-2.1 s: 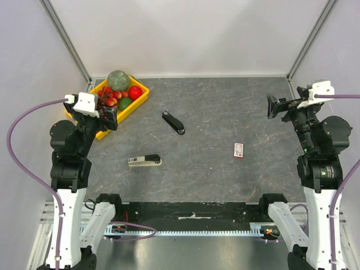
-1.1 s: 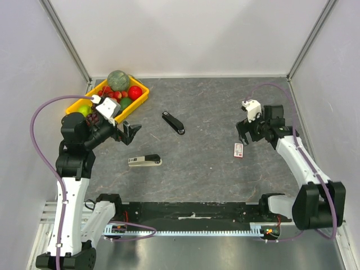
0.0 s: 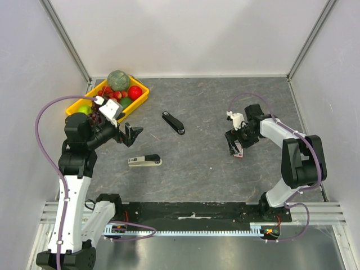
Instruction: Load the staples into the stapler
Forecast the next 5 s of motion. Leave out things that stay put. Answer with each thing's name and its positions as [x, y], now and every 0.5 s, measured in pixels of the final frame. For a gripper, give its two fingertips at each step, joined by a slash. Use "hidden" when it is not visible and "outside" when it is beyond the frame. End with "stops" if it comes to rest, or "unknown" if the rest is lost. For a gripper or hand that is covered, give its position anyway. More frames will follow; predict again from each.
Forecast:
red and white staple box sleeve: [238, 150] [236, 152] [236, 152] [236, 153] [236, 154] [235, 152] [233, 151] [230, 150] stops
robot's left gripper: [125, 114]/[142, 127] [126, 114]/[142, 126] [138, 115]/[151, 129] [184, 132]/[192, 140] [197, 139]/[203, 139] [201, 142]/[206, 141] [211, 149]/[215, 147] [217, 145]/[220, 144] [220, 147]/[222, 146] stops
robot's right gripper: [231, 154]/[243, 147] [221, 155]/[231, 146] [227, 155]/[234, 140] [235, 160]/[241, 145] [235, 158]/[239, 147] [236, 154]/[238, 148] [235, 153]/[237, 147] [230, 153]/[232, 147] stops

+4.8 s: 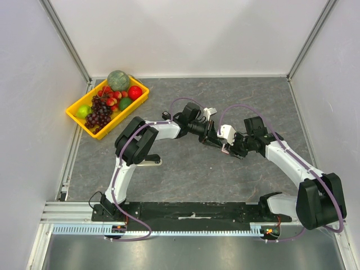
red and white staple box sleeve: [229, 151] [229, 151] [230, 151] [230, 151] [231, 152] [232, 155] [232, 160] [233, 161] [234, 163] [235, 165] [233, 166]
robot's left gripper: [222, 147]/[222, 146] [222, 147]/[222, 147] [223, 147]/[224, 147] [224, 148]/[224, 148] [224, 150]/[225, 149] [225, 152]/[226, 151] [226, 157]/[226, 157] [228, 162]/[229, 161] [227, 163]/[229, 162] [230, 166]/[230, 166] [229, 167]/[229, 167]
robot's right gripper: [229, 154]/[231, 147] [229, 154]/[231, 147] [229, 154]/[231, 147] [230, 154]/[232, 148] [230, 155]/[232, 149] [231, 157]/[233, 151] [231, 162]/[233, 156] [230, 163]/[233, 156] [228, 163]/[232, 155] [224, 163]/[230, 149] [236, 160]/[242, 144]

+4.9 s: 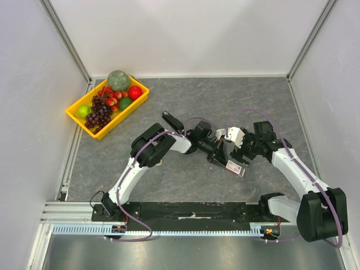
red and white staple box sleeve: [234, 167] [228, 158] [227, 157] [227, 156] [227, 156] [227, 155] [226, 154] [226, 154] [226, 152] [227, 151] [232, 153]
inner tray of silver staples: [237, 169] [243, 167] [240, 166] [239, 163] [238, 160] [239, 160] [239, 159] [244, 160] [251, 163] [254, 165] [253, 165]
robot's left gripper: [229, 168]/[229, 168] [223, 159]/[223, 159] [223, 158]/[223, 158] [223, 158]/[223, 158] [223, 157]/[223, 157] [222, 157]/[222, 157] [222, 156]/[222, 156] [221, 155]/[221, 155] [220, 153]/[220, 153] [223, 150]/[223, 150] [228, 154]/[230, 152]
robot's right gripper: [236, 160]/[242, 144] [237, 168]/[242, 152] [236, 168]/[240, 153] [233, 166]/[238, 152] [233, 163]/[236, 152] [234, 162]/[236, 153] [234, 161]/[236, 155] [239, 162]/[240, 155] [252, 166]/[254, 158] [253, 171]/[254, 163] [250, 170]/[252, 157]

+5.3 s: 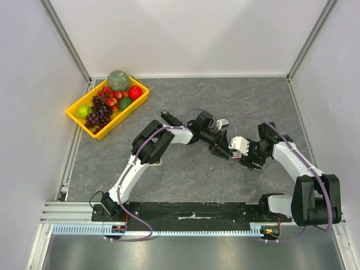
red and white staple box sleeve: [234, 154] [228, 154] [224, 152] [225, 152] [226, 151] [227, 150] [229, 148] [230, 148] [231, 147] [231, 142] [240, 133]
robot's left gripper: [228, 158]/[232, 156] [221, 155]/[226, 152] [218, 151]/[223, 148] [221, 151]/[226, 148] [220, 151]/[226, 147] [220, 150]/[226, 147] [217, 151]/[223, 147] [212, 153]/[219, 149] [206, 154]/[213, 152] [185, 148]/[191, 147] [174, 146]/[180, 147]
robot's right gripper: [249, 168]/[252, 155] [246, 168]/[250, 155] [241, 168]/[242, 158] [236, 167]/[239, 151] [228, 158]/[232, 144] [226, 156]/[228, 146] [232, 152]/[235, 143] [236, 151]/[242, 138] [226, 153]/[235, 140] [228, 149]/[239, 137] [242, 134]/[257, 124]

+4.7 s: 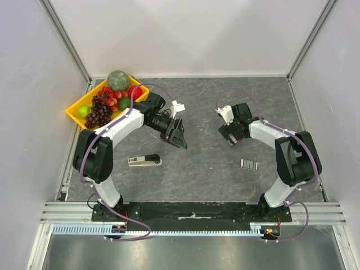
red and white staple box sleeve: [232, 138] [243, 131] [245, 129] [246, 128] [246, 128] [246, 128] hidden hidden hidden hidden hidden
inner tray of silver staples: [249, 165] [249, 165] [250, 169] [250, 170] [251, 167] [252, 167] [251, 165] [247, 158] [239, 146] [233, 137] [232, 137]
robot's left gripper: [181, 146]/[187, 147] [170, 145]/[176, 147] [166, 144]/[173, 148] [166, 145]/[172, 149] [164, 144]/[171, 148] [164, 144]/[170, 147] [163, 143]/[170, 146] [162, 142]/[169, 145] [153, 138]/[162, 145] [145, 135]/[151, 149] [150, 152]/[151, 168]
robot's right gripper: [232, 142]/[244, 131] [240, 137]/[252, 124] [246, 169]/[250, 152] [249, 176]/[252, 160] [249, 167]/[252, 150] [251, 172]/[253, 156] [253, 169]/[252, 153] [250, 162]/[249, 146] [235, 140]/[235, 123] [230, 134]/[236, 116] [228, 141]/[236, 123]

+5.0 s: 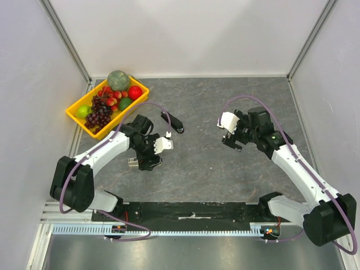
beige and black stapler: [145, 160] [151, 157] [173, 145] [185, 141] [192, 142] [186, 133] [178, 122] [169, 118] [154, 124] [159, 133] [167, 136]
robot's left gripper: [150, 153]/[151, 169] [153, 156]/[153, 159] [175, 132]/[176, 137] [192, 135]/[193, 139] [197, 135]/[198, 139] [186, 123]/[187, 127] [163, 101]/[164, 103] [148, 96]/[148, 97] [144, 96]/[145, 98] [156, 107]/[156, 108] [163, 109]/[164, 110]
robot's right gripper: [228, 141]/[236, 123] [228, 143]/[235, 125] [212, 143]/[216, 124] [200, 142]/[203, 123] [198, 142]/[198, 130] [198, 138]/[198, 137] [199, 132]/[199, 130] [198, 130]/[198, 129] [197, 143]/[198, 132] [188, 142]/[190, 129] [170, 133]/[174, 123]

